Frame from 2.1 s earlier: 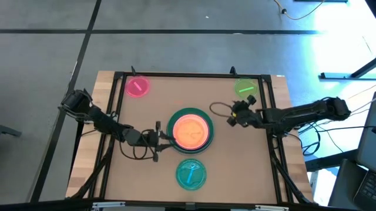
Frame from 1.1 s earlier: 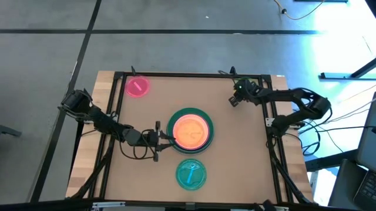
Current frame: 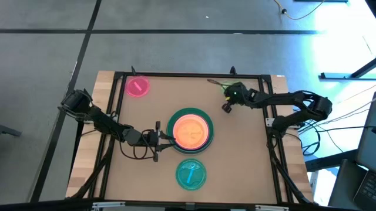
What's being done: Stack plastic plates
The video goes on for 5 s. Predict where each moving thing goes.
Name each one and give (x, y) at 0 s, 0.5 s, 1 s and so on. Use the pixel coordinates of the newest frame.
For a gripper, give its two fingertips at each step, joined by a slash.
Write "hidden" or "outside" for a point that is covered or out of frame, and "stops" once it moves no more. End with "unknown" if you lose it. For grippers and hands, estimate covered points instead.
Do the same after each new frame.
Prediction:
small translucent green plate: (232, 90) (203, 110) (193, 129) stops
small translucent pink plate: (137, 87) (137, 87) (137, 87) (137, 87) (137, 87) (137, 87) (137, 87) (137, 87) (137, 87) (139, 88) (146, 92)
robot's left gripper: (176, 140)/(176, 144) (176, 140)/(176, 144) (176, 140)/(176, 144) (176, 140)/(176, 144) (176, 140)/(176, 144) (174, 132)/(175, 137) (156, 107)/(157, 111) (147, 97)/(149, 100) (143, 92)/(146, 94) (144, 93)/(144, 93) (149, 100)/(149, 100)
robot's right gripper: (225, 96)/(225, 96) (203, 117)/(203, 117) (199, 140)/(199, 140) (198, 141)/(198, 141) (197, 143)/(196, 137) (200, 158)/(198, 151) (200, 157)/(198, 149) stops

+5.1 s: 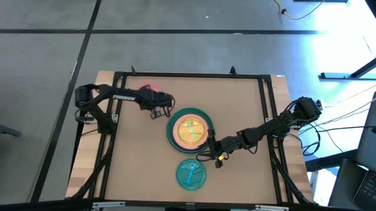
small translucent pink plate: (147, 93) (175, 111) (187, 128) (191, 130) stops
robot's left gripper: (151, 101)/(151, 101) (169, 116)/(169, 116) (181, 140)/(181, 140) (184, 138)/(184, 139) (183, 140)/(181, 147) (176, 152)/(177, 159) (176, 158)/(178, 164) (179, 161)/(181, 167) (181, 163)/(182, 168) (183, 163)/(183, 163) (184, 162)/(184, 162)

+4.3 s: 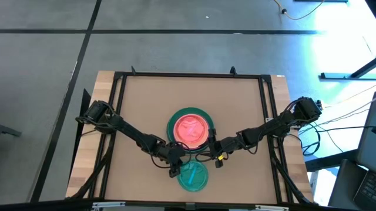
translucent teal plate: (193, 176) (192, 174) (190, 172) (195, 152) (191, 140) (189, 131) stops
robot's left gripper: (182, 164)/(183, 165) (184, 163)/(184, 163) (186, 157)/(186, 157) (188, 134)/(188, 134) (186, 117)/(186, 117) (183, 118)/(183, 118) (182, 115)/(184, 118) (181, 112)/(182, 118) (176, 114)/(177, 119) (165, 118)/(165, 118) (153, 115)/(153, 115)
robot's right gripper: (200, 154)/(199, 146) (200, 153)/(199, 146) (204, 146)/(204, 139) (213, 133)/(214, 126) (214, 133)/(215, 125) (212, 134)/(213, 127) (211, 134)/(212, 127) (216, 131)/(216, 123) (222, 122)/(223, 115) (231, 116)/(231, 115) (236, 115)/(236, 115)

